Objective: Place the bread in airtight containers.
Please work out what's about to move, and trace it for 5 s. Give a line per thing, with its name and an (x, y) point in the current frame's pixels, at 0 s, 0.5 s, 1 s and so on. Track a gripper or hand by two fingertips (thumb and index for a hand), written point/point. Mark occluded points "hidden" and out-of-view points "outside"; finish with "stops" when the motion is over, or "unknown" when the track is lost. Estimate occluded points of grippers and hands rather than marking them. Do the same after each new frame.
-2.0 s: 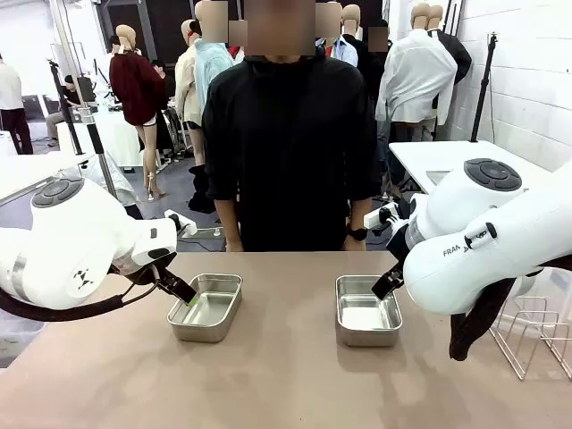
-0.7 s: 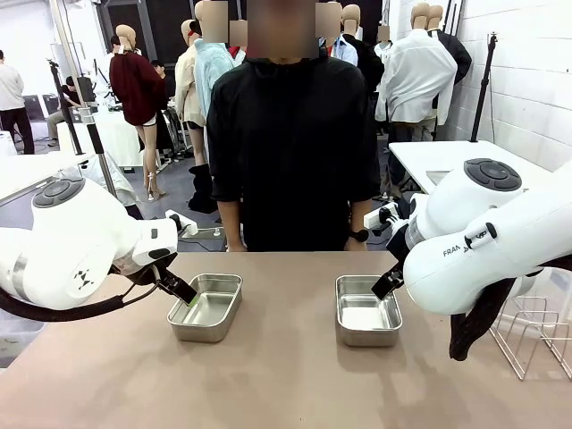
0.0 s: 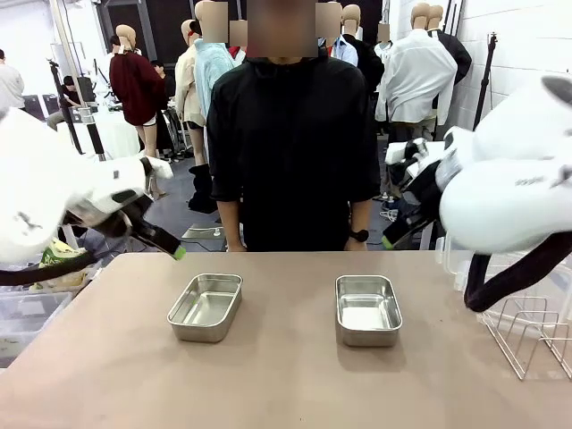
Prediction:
golden croissant: hidden (477, 181) (477, 181) (477, 181) (477, 181) (477, 181) (420, 171) (368, 169) (325, 179) (304, 187) (296, 187)
golden croissant: hidden (468, 175) (468, 175) (468, 175) (468, 175) (468, 175) (434, 167) (400, 166) (366, 178) (347, 187) (338, 187)
flat metal tray: hidden (481, 187) (481, 187) (481, 187) (481, 187) (481, 187) (419, 178) (367, 177) (328, 185) (307, 193) (298, 192)
metal tongs: hidden (496, 195) (496, 195) (496, 195) (496, 195) (496, 195) (395, 180) (317, 174) (272, 181) (249, 188) (242, 188)
hand on the left: (246, 265)/(240, 275) (246, 265)/(240, 275) (248, 263)/(243, 273) (318, 242)/(315, 253) (390, 220)/(390, 231) (479, 191)/(483, 199) (373, 178)/(370, 188) (294, 172)/(286, 183) (254, 176)/(247, 186) (234, 181)/(227, 191) (228, 179)/(221, 189)
hand on the right: (343, 262)/(349, 273) (342, 260)/(348, 272) (339, 256)/(344, 267) (380, 212)/(385, 217) (418, 176)/(422, 177) (444, 169)/(442, 174) (434, 158)/(430, 165) (418, 157)/(415, 165) (394, 170)/(399, 177) (378, 179)/(388, 187) (368, 179)/(378, 187)
robot's left gripper: (181, 257)/(152, 244) (160, 222)/(136, 212) (148, 243)/(123, 234) stops
robot's right gripper: (418, 228)/(385, 244) (448, 215)/(418, 227) (468, 209)/(438, 218) (464, 216)/(434, 224) stops

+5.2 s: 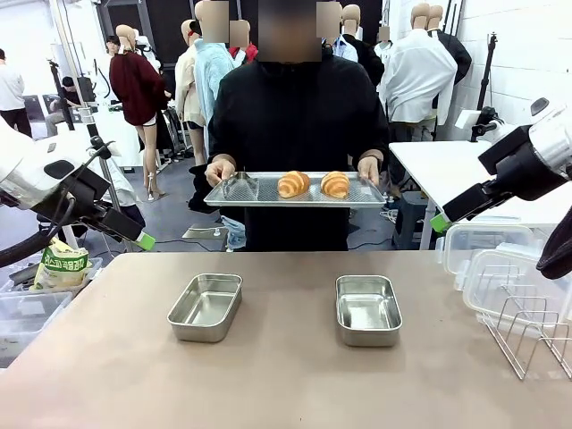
golden croissant: (293, 184) (289, 185) (290, 182) (284, 187) (282, 191) (281, 191) (280, 189) (282, 188) (283, 187) stops
golden croissant: (334, 184) (330, 184) (332, 181) (324, 185) (322, 189) (321, 189) (320, 188) (322, 186) (323, 185) stops
flat metal tray: (294, 189) (290, 189) (294, 188) (286, 192) (283, 195) (282, 195) (282, 194) (283, 193) (285, 192) stops
metal tongs: (240, 185) (236, 186) (240, 185) (234, 189) (231, 193) (230, 193) (230, 192) (232, 191) (233, 190) stops
hand on the left: (225, 177)/(218, 187) (221, 179)/(214, 188) (222, 179)/(215, 189) (218, 184)/(212, 192) (216, 186)/(210, 194) (215, 187)/(209, 195) (215, 186)/(209, 194) (216, 186)/(210, 194) stops
hand on the right: (365, 177)/(374, 185) (359, 174)/(369, 182) (358, 173)/(367, 181) (351, 178)/(361, 185) (348, 181)/(359, 188) (346, 181)/(357, 188) (346, 179)/(357, 187) (347, 178)/(358, 185) stops
robot's left gripper: (150, 246)/(125, 237) (175, 241)/(145, 238) (183, 264)/(148, 266) (185, 273)/(149, 272) (187, 281)/(152, 280) (197, 292)/(162, 292) (194, 298)/(159, 298) (193, 306)/(158, 306) (192, 305)/(164, 305) (184, 309)/(172, 309) (179, 309)/(177, 308)
robot's right gripper: (464, 217)/(434, 226) (443, 223)/(413, 228) (425, 259)/(390, 260) (420, 278)/(385, 277) (410, 288)/(373, 286) (408, 295)/(370, 291) (407, 307)/(368, 302) (416, 301)/(376, 303) (413, 307)/(381, 309) (401, 308)/(390, 308) (394, 302)/(391, 303)

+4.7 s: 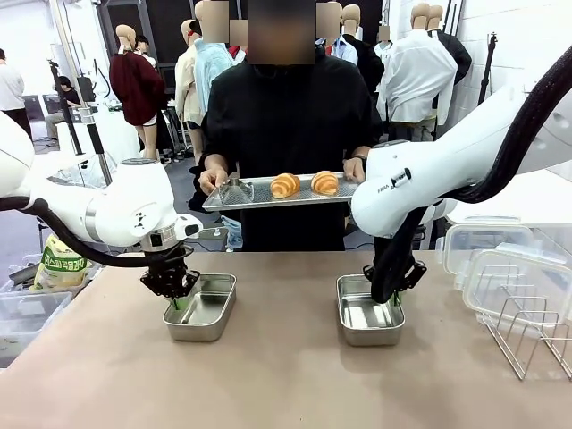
stainless steel container: (200, 307) (198, 305) (198, 294) (193, 269) (189, 243) (188, 247) stops
stainless steel container: (370, 310) (368, 308) (368, 302) (379, 270) (390, 239) (394, 241) (398, 243) stops
golden croissant: (285, 186) (286, 184) (288, 183) (287, 184) (286, 185) (288, 188) (289, 191) (290, 191) (288, 196) (287, 195) (298, 194)
golden croissant: (324, 183) (325, 181) (327, 182) (326, 182) (325, 183) (327, 186) (329, 190) (331, 190) (329, 192) (328, 190) (335, 190)
flat metal tray: (287, 191) (288, 189) (291, 189) (290, 189) (290, 189) (289, 192) (289, 195) (291, 196) (293, 201) (292, 200) (300, 203)
metal tongs: (235, 189) (238, 187) (240, 186) (238, 186) (237, 187) (238, 189) (238, 192) (239, 194) (239, 196) (259, 172) (278, 170)
hand on the left: (219, 184)/(213, 193) (220, 183)/(214, 191) (222, 183)/(216, 191) (222, 183)/(215, 191) (221, 182)/(214, 191) (222, 184)/(215, 192) (224, 186)/(217, 194) (225, 187)/(219, 195) (250, 183)/(225, 190) (268, 161)/(249, 174) (283, 159)/(268, 173)
hand on the right: (349, 177)/(360, 183) (351, 175)/(361, 181) (352, 175)/(361, 181) (352, 176)/(362, 182) (352, 176)/(362, 182) (356, 178)/(365, 185) (360, 181)/(368, 188) stops
robot's left gripper: (181, 309)/(176, 309) (179, 308)/(177, 307) (176, 294)/(174, 294) (164, 257)/(162, 257) (166, 248)/(164, 249) (165, 256)/(163, 256) stops
robot's right gripper: (396, 305)/(392, 306) (394, 303)/(391, 303) (390, 298)/(387, 298) (405, 262)/(401, 262) (417, 232)/(413, 231) (425, 240)/(421, 239) stops

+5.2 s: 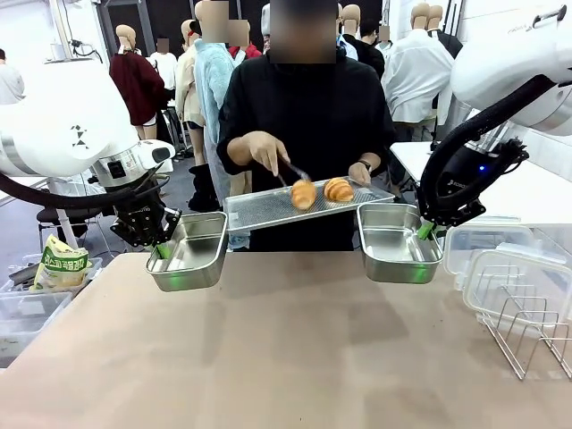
stainless steel container: (399, 243) (399, 243) (399, 243) (399, 243) (399, 243) (399, 243) (398, 272) (405, 301) (399, 307) (398, 310) (396, 315)
golden croissant: (303, 194) (336, 173) (359, 203) (382, 233) (391, 245) (391, 245) (391, 273) (399, 304) (394, 309) (392, 314) (391, 317)
golden croissant: (338, 190) (341, 191) (341, 193) (341, 195) (340, 193) (338, 189) (328, 186) (324, 185) (322, 184) stops
flat metal tray: (304, 205) (305, 203) (303, 202) (302, 201) (301, 199) (300, 195) (290, 192) (287, 191) (283, 190) stops
metal tongs: (285, 172) (293, 154) (279, 168) (264, 182) (259, 187) (261, 186) (255, 184) (252, 181) (248, 171) stops
hand on the left: (289, 161)/(275, 175) (290, 144)/(279, 157) (279, 159)/(266, 173) (267, 175)/(253, 188) (262, 181)/(247, 192) (263, 179)/(247, 190) (255, 177)/(240, 187) (254, 174)/(238, 185) (250, 166)/(235, 181) stops
robot's right gripper: (425, 240)/(421, 239) (425, 240)/(421, 239) (425, 241)/(422, 239) (425, 241)/(422, 239) (425, 241)/(422, 239) (425, 241)/(422, 239) (423, 264)/(419, 263) (427, 299)/(424, 298) (421, 303)/(418, 302) (419, 307)/(416, 306) (426, 306)/(411, 302)

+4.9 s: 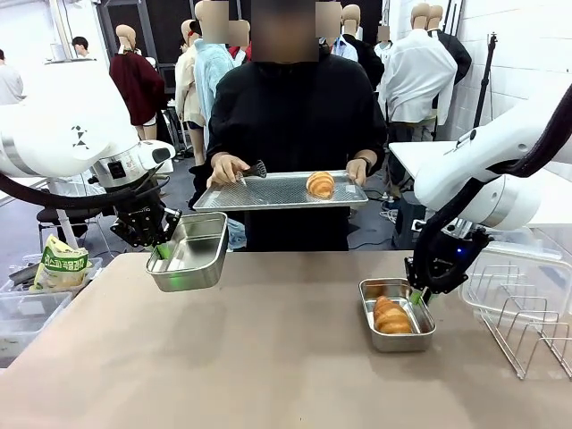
golden croissant: (320, 185) (319, 184) (319, 184) (319, 184) (315, 186) (309, 187) (241, 165) (217, 184) (208, 215) (199, 246) (198, 252)
flat metal tray: (282, 190) (281, 190) (281, 190) (281, 190) (277, 193) (271, 197) (275, 194) (283, 194) (291, 196) (299, 198) (298, 197)
metal tongs: (246, 172) (245, 171) (245, 171) (245, 170) (248, 165) (283, 170) (236, 154) (232, 160) (244, 173) (256, 185) (257, 188)
hand on the left: (248, 167)/(233, 181) (248, 166)/(232, 181) (248, 166)/(232, 181) (248, 166)/(232, 181) (253, 161)/(236, 176) (282, 156)/(267, 171) (242, 142)/(219, 156) (238, 150)/(215, 162) (247, 164)/(226, 174) (256, 178)/(237, 187) (255, 181)/(237, 189)
hand on the right: (352, 178)/(361, 185) (351, 177)/(360, 185) (351, 177)/(360, 185) (351, 177)/(360, 185) (348, 178)/(356, 186) (337, 179)/(346, 185) (344, 179)/(352, 186) (353, 180)/(361, 187) (361, 182)/(370, 189) (370, 184)/(378, 191) (368, 183)/(376, 191)
robot's right gripper: (423, 307)/(413, 304) (436, 307)/(406, 299) (441, 309)/(403, 299) (441, 309)/(403, 299) (441, 309)/(403, 299) (448, 292)/(409, 286) (470, 244)/(425, 244) (475, 235)/(429, 235) stops

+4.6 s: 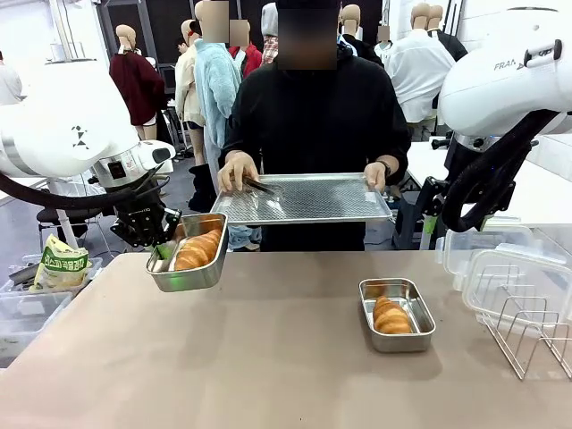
stainless steel container: (188, 251) (188, 251) (188, 251) (193, 275) (199, 298) (203, 308) (204, 311) stops
golden croissant: (198, 252) (198, 252) (198, 252) (202, 276) (206, 299) (210, 308) (209, 311) (210, 314) stops
flat metal tray: (300, 198) (297, 197) (294, 196) stops
hand on the left: (257, 181)/(240, 189) (254, 181)/(237, 189) (251, 181)/(234, 189) (237, 183)/(225, 192) (224, 186)/(217, 193) stops
hand on the right: (372, 184)/(380, 191) (367, 183)/(375, 190) (363, 182)/(371, 189) stops
robot's left gripper: (166, 257)/(164, 258) (166, 257)/(164, 258) (166, 257)/(164, 258) (171, 271)/(169, 271) (176, 311)/(174, 311) (181, 310)/(179, 310) (181, 315)/(179, 315) (185, 314)/(177, 314) (193, 306)/(166, 308) (198, 298)/(159, 301) (197, 299)/(158, 302)

